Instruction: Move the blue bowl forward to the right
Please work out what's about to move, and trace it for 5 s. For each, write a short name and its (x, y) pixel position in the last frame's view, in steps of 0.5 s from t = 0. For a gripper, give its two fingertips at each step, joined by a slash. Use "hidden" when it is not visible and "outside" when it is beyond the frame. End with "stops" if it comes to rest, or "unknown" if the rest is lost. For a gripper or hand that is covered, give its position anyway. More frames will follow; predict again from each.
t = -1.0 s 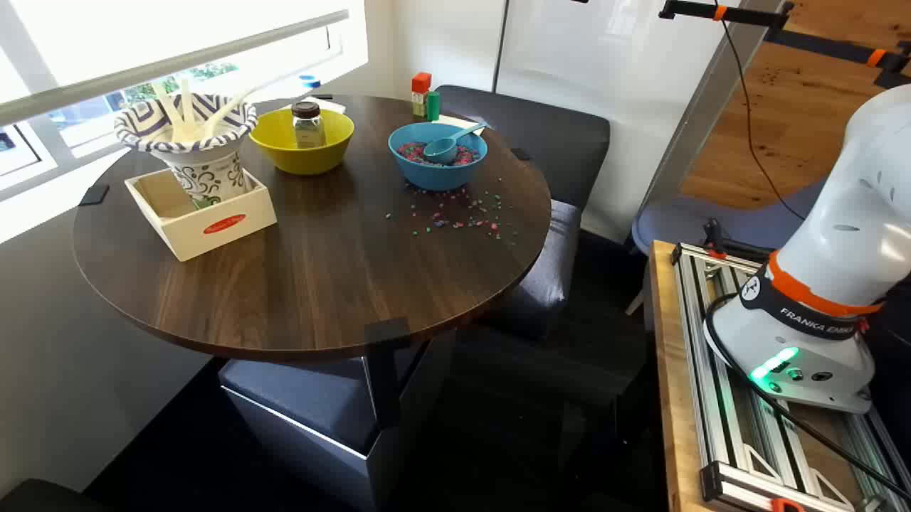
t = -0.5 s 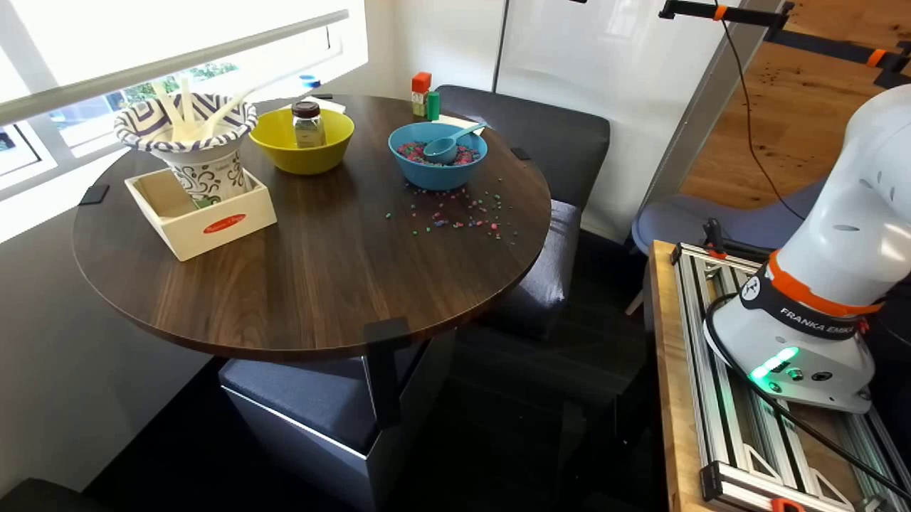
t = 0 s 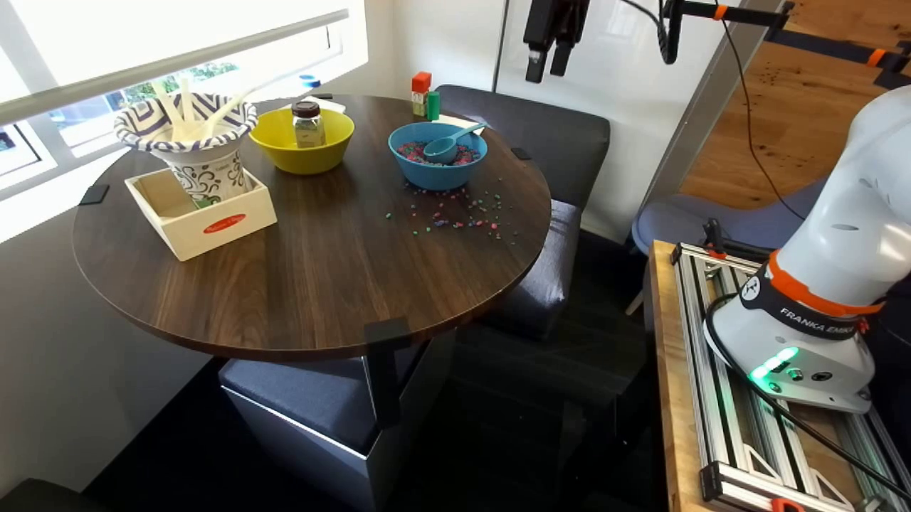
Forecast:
blue bowl: (437, 155) (437, 155) (437, 155) (437, 155) (437, 155) (434, 155) (431, 150) (428, 146) (426, 140) (431, 129) (434, 125)
blue scoop: (447, 145) (447, 145) (447, 145) (447, 145) (447, 145) (444, 145) (441, 138) (438, 132) (438, 125) (442, 114) (447, 110)
gripper: (556, 73)/(535, 80) (556, 128)/(529, 133) (544, 140)/(509, 135) (516, 150)/(487, 143) (499, 149)/(471, 141) (481, 159)/(473, 157) (477, 151)/(471, 149) (474, 135)/(470, 133) (473, 133)/(468, 131) (477, 118)/(473, 115) (481, 119)/(477, 116)

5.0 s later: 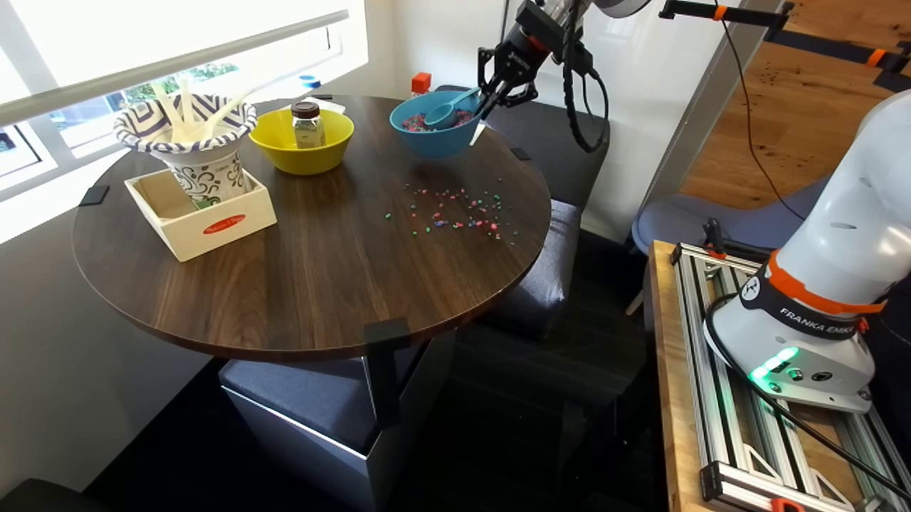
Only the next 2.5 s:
blue bowl: (434, 125) (425, 116) (401, 88) (391, 96) (380, 104) (373, 110)
blue scoop: (447, 110) (440, 105) (416, 78) (403, 88) (390, 97) (382, 104)
gripper: (481, 119)/(477, 116) (468, 115)/(464, 111) (441, 88)/(437, 85) (413, 92)/(410, 89) (406, 105)/(402, 102) (428, 98)/(406, 85)

